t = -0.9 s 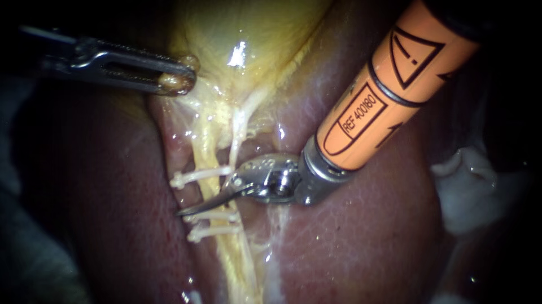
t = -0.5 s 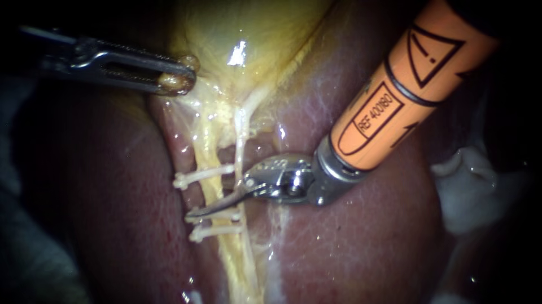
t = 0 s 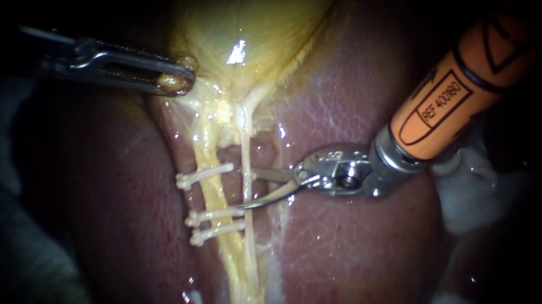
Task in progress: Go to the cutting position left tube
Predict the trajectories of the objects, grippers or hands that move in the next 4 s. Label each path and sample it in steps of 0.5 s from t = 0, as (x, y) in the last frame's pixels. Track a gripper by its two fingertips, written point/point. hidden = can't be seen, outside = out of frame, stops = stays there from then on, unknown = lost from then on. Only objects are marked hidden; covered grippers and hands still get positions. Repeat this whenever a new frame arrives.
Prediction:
yellowish thick tube: (218, 211) (217, 211) (216, 211) (216, 211) (216, 211) (216, 211) (207, 211) (202, 210) (200, 209)
white surgical clip: (204, 175) (203, 174) (203, 174) (202, 174) (202, 174) (202, 174) (196, 177) (190, 177) (186, 175)
white surgical clip: (215, 215) (214, 215) (213, 215) (213, 215) (213, 215) (213, 215) (204, 218) (201, 219) (198, 220)
white surgical clip: (218, 232) (217, 232) (217, 231) (217, 231) (217, 231) (217, 231) (208, 234) (205, 236) (202, 236)
right gripper: (242, 172)/(236, 208) (235, 175)/(232, 212) (228, 177)/(227, 216) (222, 181)/(219, 221) (215, 186)/(208, 227) (209, 192)/(197, 232) (157, 199)/(164, 238) (146, 194)/(150, 234) (139, 188)/(142, 231)

